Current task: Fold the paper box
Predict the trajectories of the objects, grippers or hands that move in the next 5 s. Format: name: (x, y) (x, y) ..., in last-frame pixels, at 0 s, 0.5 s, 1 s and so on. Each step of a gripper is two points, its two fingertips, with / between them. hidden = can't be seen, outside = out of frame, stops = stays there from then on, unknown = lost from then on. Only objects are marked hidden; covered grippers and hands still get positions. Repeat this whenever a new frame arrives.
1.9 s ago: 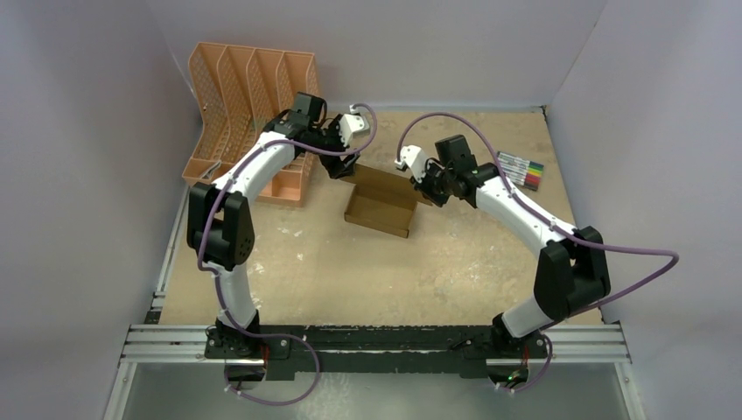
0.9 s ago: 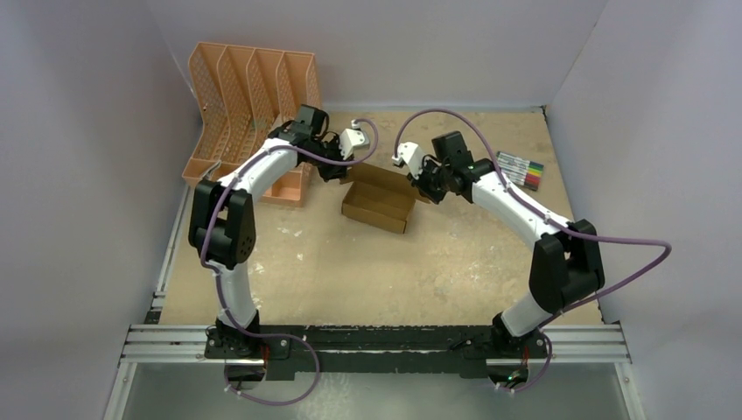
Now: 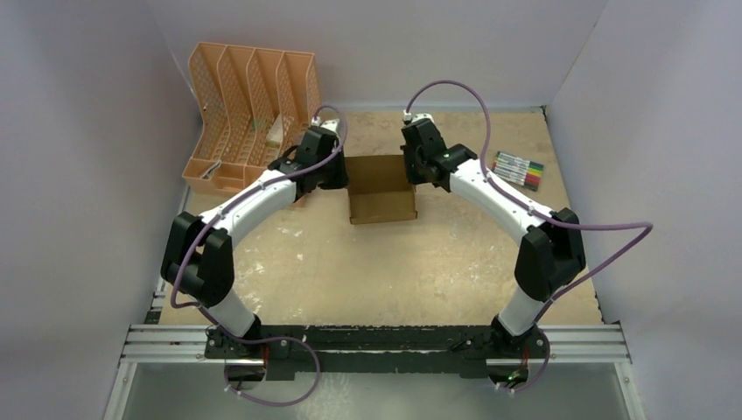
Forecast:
brown cardboard box: (381, 190) (383, 199) (381, 206) (379, 213) (377, 220) (375, 220) (373, 225) (370, 233) (357, 250) stops
robot's left gripper: (348, 181)/(350, 181) (351, 190)/(353, 189) (351, 198)/(353, 198) (347, 210)/(350, 210) (342, 222)/(345, 222) (340, 223)/(344, 223) (328, 227)/(340, 226) (297, 230)/(321, 227) (300, 218)/(326, 210) (296, 251)/(305, 243) (322, 265)/(325, 261)
robot's right gripper: (415, 175)/(415, 175) (417, 187)/(417, 187) (415, 196)/(415, 196) (411, 208)/(424, 209) (402, 198)/(429, 200) (387, 166)/(412, 166) (380, 204)/(401, 200) (380, 215)/(401, 210) (374, 236)/(394, 227) (367, 218)/(387, 210) (351, 236)/(363, 228)

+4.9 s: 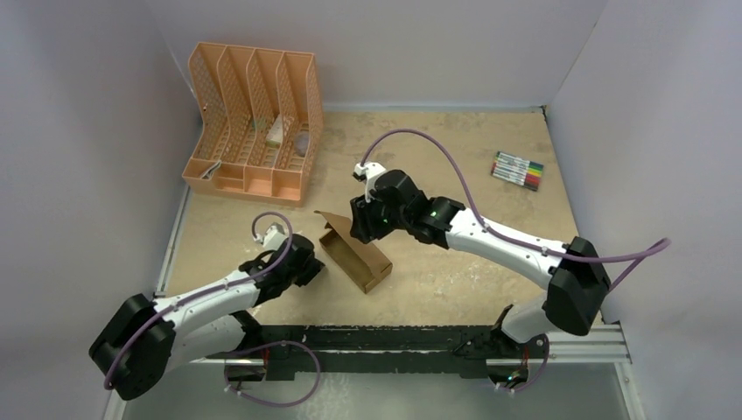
brown cardboard box: (355, 252) (359, 252) (360, 251) (361, 251) (361, 251) (360, 249) (358, 239) (365, 236) stops
robot's left gripper: (318, 267)/(321, 263) (340, 251)/(344, 247) (310, 255)/(320, 244) (321, 217)/(337, 210) (342, 188)/(359, 186) (355, 206)/(369, 206) (334, 207)/(348, 206) (314, 232)/(330, 227) (302, 230)/(319, 223) (312, 218)/(332, 213) (337, 212)/(353, 214)
robot's right gripper: (352, 232)/(364, 225) (355, 248)/(366, 240) (361, 246)/(371, 237) (366, 234)/(382, 222) (386, 266)/(404, 251) (390, 288)/(408, 275) (403, 250)/(420, 239) (398, 210)/(414, 199) (408, 215)/(427, 204) (405, 239)/(424, 235) (397, 250)/(411, 254)

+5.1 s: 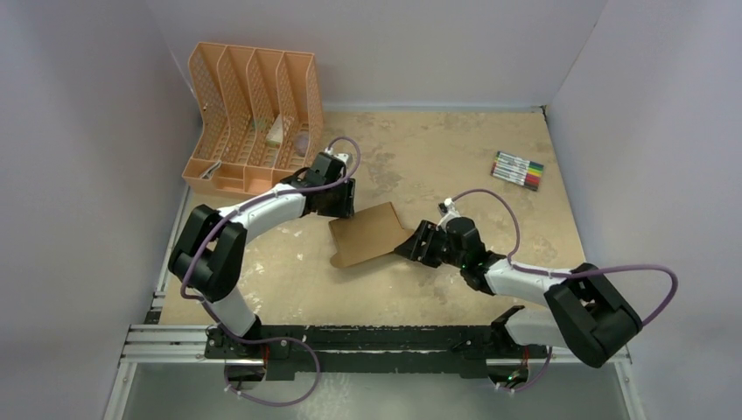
brown cardboard box: (370, 234) (364, 229) (358, 224) (356, 229) (356, 229) (355, 227) (355, 224) (365, 222) stops
robot's left gripper: (339, 213)/(352, 214) (341, 209)/(351, 209) (344, 220)/(353, 220) (320, 203)/(335, 203) (294, 184)/(312, 182) (320, 209)/(335, 207) (356, 212)/(369, 213) (361, 208)/(374, 212) (316, 170)/(333, 172) (279, 172)/(305, 170) (298, 208)/(319, 207)
robot's right gripper: (395, 249)/(407, 253) (388, 229)/(388, 229) (373, 201)/(374, 202) (380, 207)/(391, 209) (383, 194)/(397, 187) (383, 230)/(396, 222) (364, 233)/(378, 227) (367, 234)/(384, 230) (380, 216)/(400, 208) (404, 190)/(419, 178) (400, 202)/(408, 190)

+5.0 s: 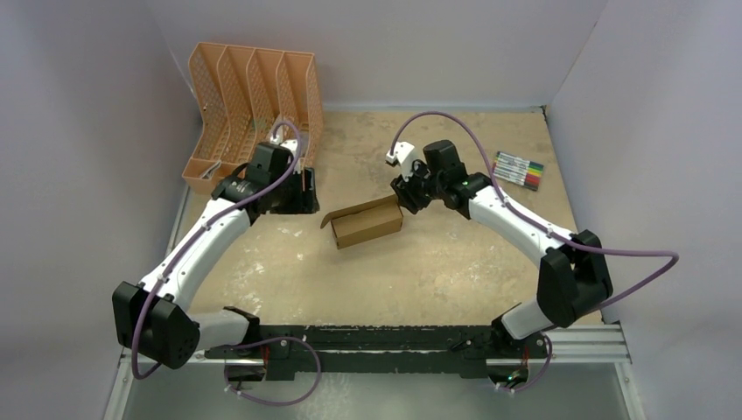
robot's left gripper: (297, 207)/(318, 207) (304, 213)/(323, 214) (310, 218)/(325, 220) (325, 216)/(335, 219) (321, 217)/(328, 220) (329, 218)/(330, 219) (334, 213)/(335, 213) (338, 210)/(340, 210) stops
robot's right gripper: (399, 201)/(408, 190) (402, 202)/(406, 196) (401, 199)/(401, 198) (401, 199)/(401, 199) (402, 201)/(402, 201) (403, 201)/(403, 201) (406, 197)/(406, 197) stops

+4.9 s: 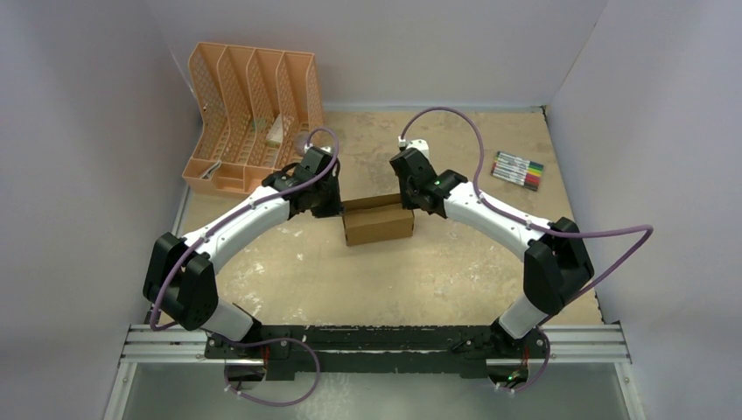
brown cardboard box: (378, 219) (378, 220) (376, 233) (375, 242) (373, 240) (378, 236) (382, 233) (380, 240) (376, 245) stops
robot's left gripper: (342, 213)/(344, 213) (342, 212)/(344, 211) (340, 216)/(341, 216) (339, 230)/(340, 229) (337, 228)/(339, 227) (340, 222)/(342, 223) (350, 209)/(351, 210) (346, 217)/(349, 218) (337, 223)/(346, 224) (319, 227)/(338, 222) (327, 218)/(345, 213)
robot's right gripper: (411, 199)/(411, 199) (410, 200)/(410, 200) (408, 206)/(408, 206) (408, 219)/(411, 219) (396, 215)/(417, 208) (381, 220)/(402, 199) (376, 224)/(393, 202) (369, 239)/(382, 219) (372, 245)/(382, 230) (372, 244)/(387, 223) (380, 228)/(395, 215)

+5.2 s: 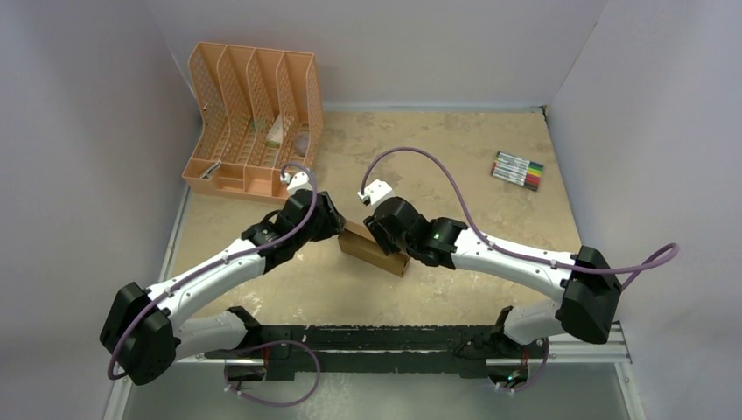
brown cardboard box: (374, 248) (370, 267) (370, 267) (370, 267) (370, 266) (371, 257) (373, 243) (371, 233) stops
robot's left gripper: (331, 223)/(344, 219) (339, 234)/(345, 232) (326, 230)/(341, 225) (320, 248)/(335, 238) (332, 251)/(344, 241) (336, 245)/(341, 240) (336, 227)/(341, 222) (322, 224)/(336, 216) (328, 221)/(342, 216) (335, 219)/(345, 216) (336, 217)/(342, 214)
robot's right gripper: (381, 236)/(394, 225) (381, 246)/(393, 236) (377, 236)/(389, 226) (361, 252)/(365, 248) (357, 259)/(360, 257) (357, 254)/(359, 252) (367, 231)/(373, 226) (390, 225)/(411, 219) (406, 235)/(423, 240) (400, 234)/(409, 239) (399, 238)/(404, 240)

